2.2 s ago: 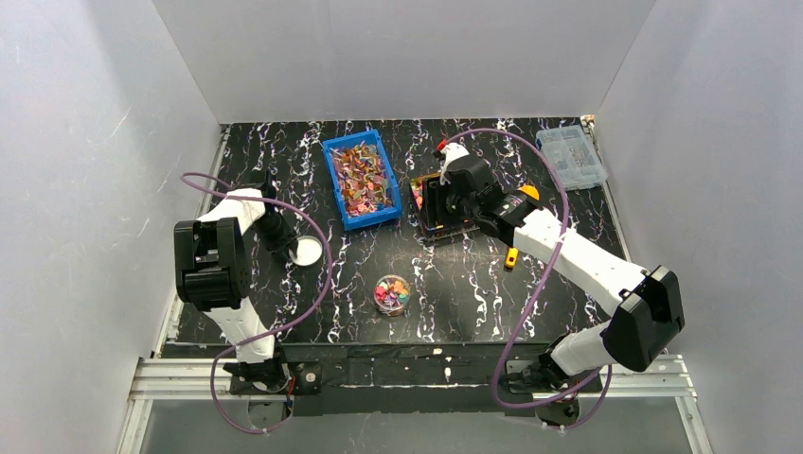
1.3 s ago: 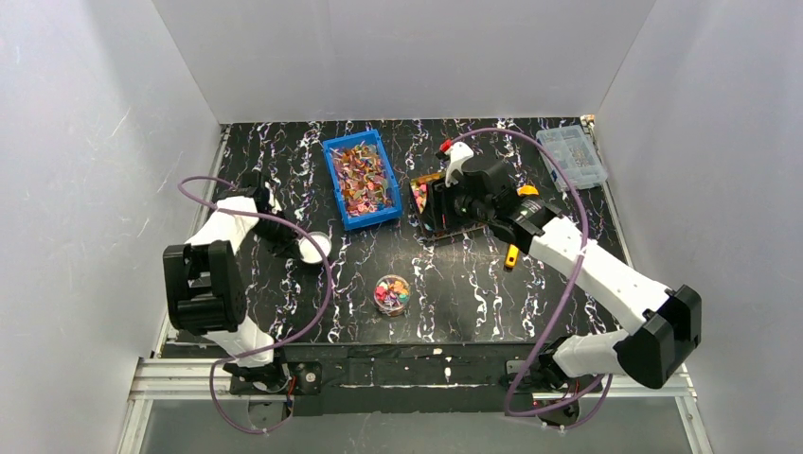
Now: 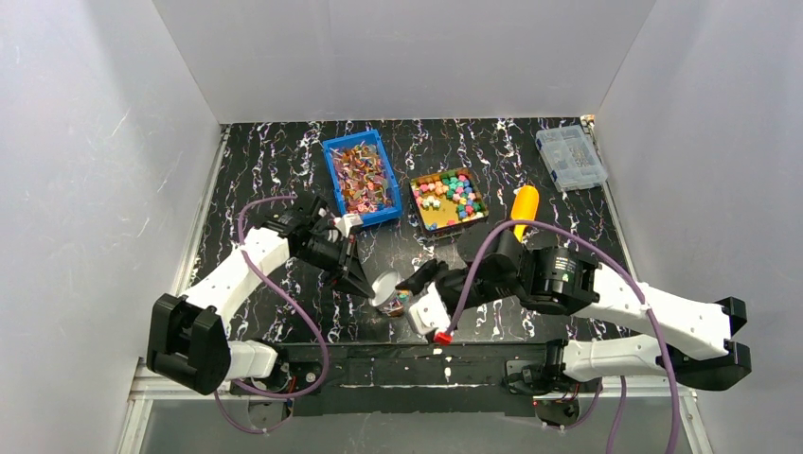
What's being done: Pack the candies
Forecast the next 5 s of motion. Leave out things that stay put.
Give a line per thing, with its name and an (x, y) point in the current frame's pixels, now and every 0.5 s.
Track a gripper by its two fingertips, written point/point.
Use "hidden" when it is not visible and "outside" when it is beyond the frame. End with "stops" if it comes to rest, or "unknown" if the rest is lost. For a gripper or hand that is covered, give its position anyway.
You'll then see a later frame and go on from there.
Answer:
round silvery jar lid: (385, 288) (392, 308) (391, 319) (391, 323) (391, 326) (401, 323) (393, 311) hidden (398, 259) (396, 276) (395, 278)
robot's left gripper: (374, 295)/(374, 295) (382, 315)/(382, 315) (383, 323)/(383, 323) (383, 327)/(383, 327) (381, 330)/(384, 328) (372, 308)/(387, 308) (351, 272)/(372, 276) (339, 268)/(361, 273) (343, 272)/(365, 275) (349, 280)/(367, 279) (357, 283)/(372, 280)
robot's right gripper: (409, 315)/(397, 288) (410, 344)/(393, 327) (407, 334)/(393, 321) (404, 331)/(395, 323) (403, 332)/(398, 327) (413, 330)/(409, 325) (401, 312)/(401, 305) (401, 256)/(404, 251) (408, 266)/(411, 265) (413, 273)/(415, 274) (407, 277)/(409, 278)

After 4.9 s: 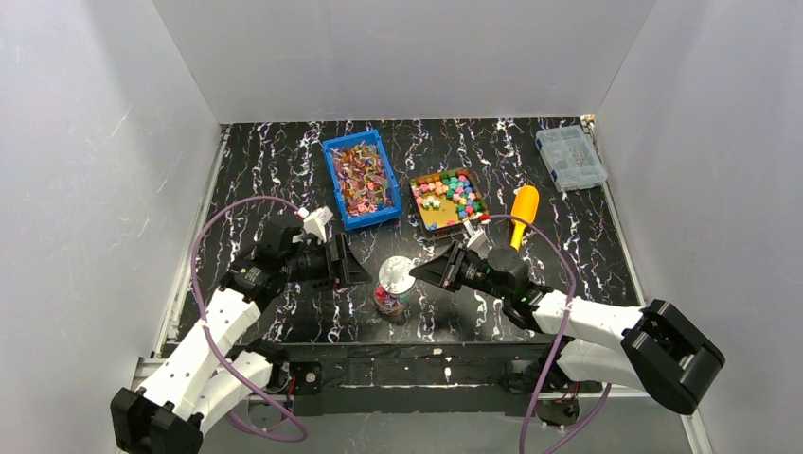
round silvery jar lid: (397, 275) (391, 286) (390, 285) (390, 286) stops
robot's left gripper: (354, 281)/(370, 279) (358, 287)/(372, 284) (363, 288)/(375, 285) (368, 290)/(377, 286) (371, 289)/(379, 285) (375, 290)/(382, 287) (376, 291)/(383, 289) (377, 292)/(384, 290) (374, 294)/(383, 291) (370, 298)/(383, 294) (368, 297)/(382, 294)
robot's right gripper: (411, 270)/(413, 271) (407, 282)/(409, 283) (404, 282)/(406, 283) (404, 283)/(406, 284) (405, 285)/(407, 287) (407, 287)/(408, 289) (407, 287)/(409, 290) (414, 287)/(419, 290) stops

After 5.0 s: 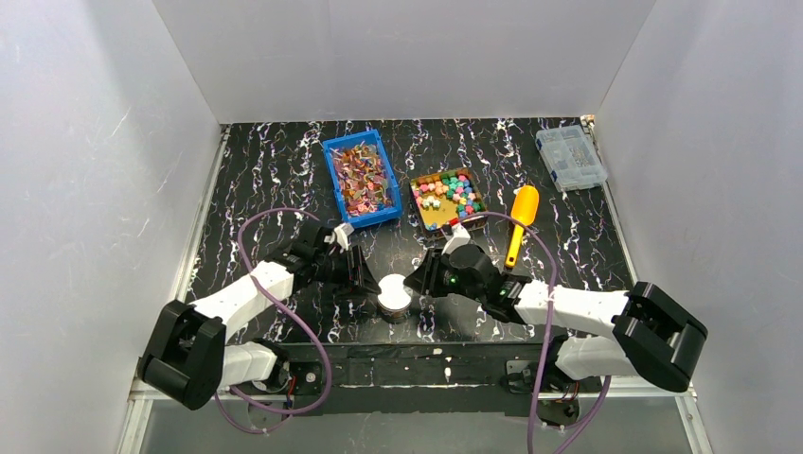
round silvery jar lid: (394, 291) (394, 291) (394, 291) (395, 292) (395, 292) (396, 292) (397, 292) (397, 292) (397, 292) (400, 292) (411, 289)
small clear jar of candies: (394, 302) (394, 302) (394, 302) (395, 303) (395, 303) (396, 302) (397, 302) (397, 302) (397, 302) (400, 302) (411, 300)
robot's left gripper: (370, 294)/(380, 291) (373, 293)/(380, 291) (371, 296)/(380, 293) (364, 291)/(384, 288) (372, 300)/(396, 311) (376, 320)/(405, 340) (377, 312)/(406, 332) (381, 302)/(409, 323) (385, 298)/(413, 318) (394, 291)/(415, 309) (409, 291)/(427, 313)
robot's right gripper: (405, 279)/(413, 279) (407, 283)/(416, 283) (407, 285)/(415, 285) (408, 280)/(423, 277) (413, 280)/(435, 272) (421, 277)/(447, 265) (428, 283)/(454, 270) (429, 290)/(455, 279) (432, 293)/(456, 282) (432, 293)/(457, 283) (429, 289)/(448, 281)

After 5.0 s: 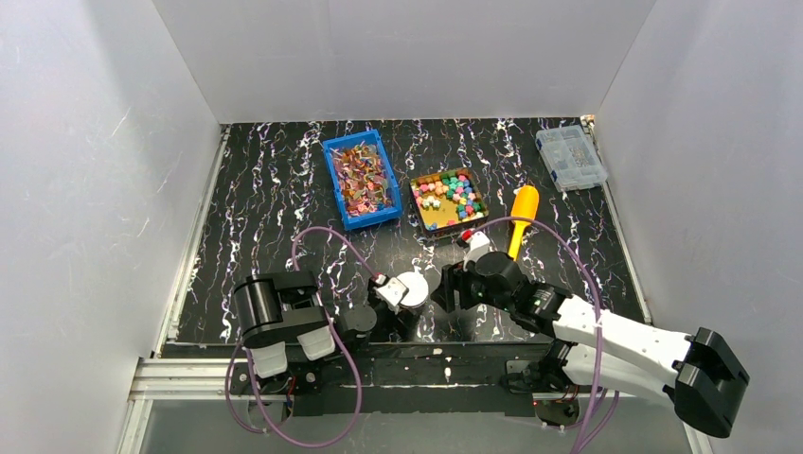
round silvery jar lid: (410, 288) (421, 293) stops
robot's left gripper: (403, 290)/(422, 311) (414, 293)/(430, 316) stops
robot's right gripper: (431, 293)/(453, 284) (424, 276)/(438, 270) (425, 277)/(432, 274) (430, 280)/(434, 278) (440, 291)/(442, 291) (442, 316)/(446, 315) (430, 279)/(441, 274) (425, 275)/(434, 270) (425, 277)/(433, 273) (430, 282)/(434, 279) (439, 294)/(442, 293)

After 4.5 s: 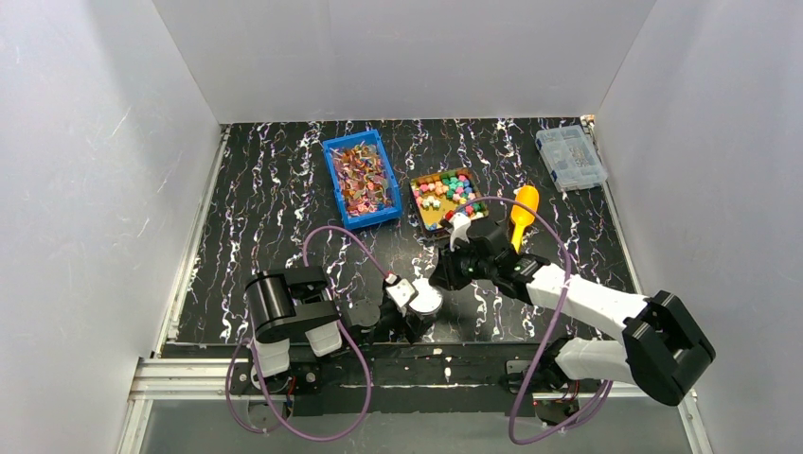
robot's right gripper: (429, 280)/(433, 278) (439, 291)/(442, 290) (435, 317)/(439, 314) (421, 279)/(433, 272) (420, 277)/(431, 271) (420, 277)/(427, 273) (429, 284)/(435, 281) (427, 311)/(431, 307) (429, 312)/(436, 307) (422, 277)/(431, 271) (419, 273)/(426, 268)

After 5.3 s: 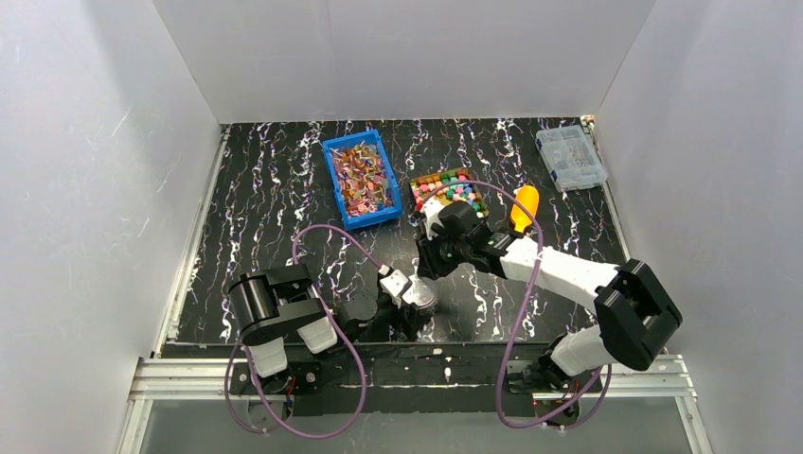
robot's right gripper: (417, 273)/(424, 268) (418, 276)/(423, 272) (432, 285)/(435, 283) (426, 324)/(429, 322) (424, 291)/(434, 285) (425, 269)/(435, 264) (416, 268)/(423, 264) (417, 274)/(421, 271) (427, 280)/(430, 279) (432, 313)/(433, 312) (435, 316)/(438, 313)

